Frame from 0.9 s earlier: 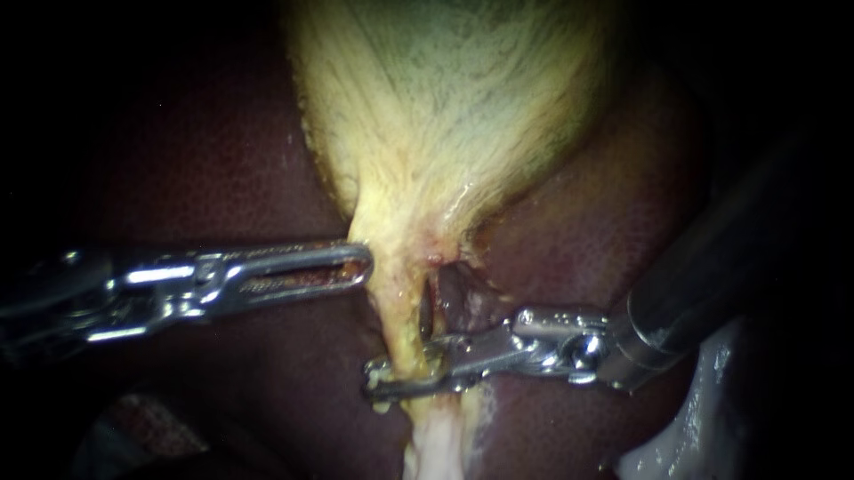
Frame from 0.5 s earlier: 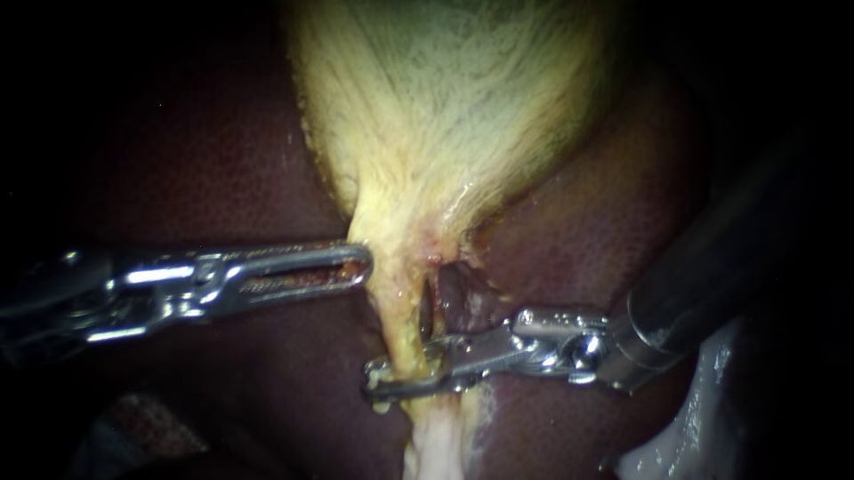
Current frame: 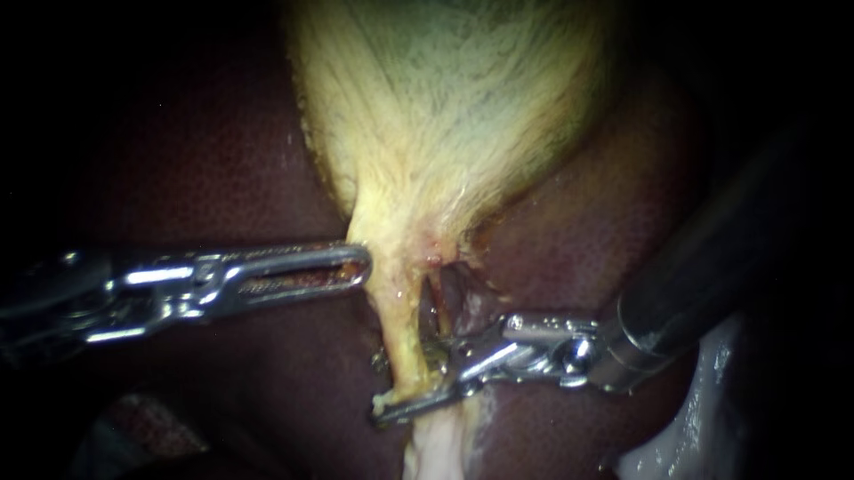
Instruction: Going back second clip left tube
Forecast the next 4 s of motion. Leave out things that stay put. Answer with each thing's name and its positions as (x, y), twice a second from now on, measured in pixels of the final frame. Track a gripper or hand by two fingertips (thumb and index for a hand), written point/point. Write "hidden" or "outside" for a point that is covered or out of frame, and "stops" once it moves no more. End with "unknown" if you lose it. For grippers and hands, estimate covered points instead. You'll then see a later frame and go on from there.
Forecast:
white surgical clip: (406, 391) (391, 404) (395, 392) (410, 383) (410, 381) (405, 381) (405, 380) stops
yellowish cystic duct: (400, 332) (391, 336) (399, 337) (402, 330) (402, 329) (402, 330) (404, 330) (415, 329) (422, 329)
left gripper: (368, 259)/(366, 273) (368, 261)/(366, 276) (368, 261)/(366, 276) (366, 261)/(363, 276) (365, 261)/(362, 276) (365, 261)/(362, 276) (367, 261)/(365, 276) (389, 255)/(386, 269) (409, 252)/(406, 266)
right gripper: (375, 360)/(375, 420) (355, 360)/(359, 428) (359, 376)/(373, 447) (380, 358)/(395, 427) (421, 335)/(435, 408) (466, 313)/(481, 391) (502, 282)/(517, 365) (512, 273)/(525, 357) (512, 272)/(527, 357)
blue-gloved hand: outside (794, 64)/(723, 21) (797, 92)/(742, 51) outside outside outside outside outside outside

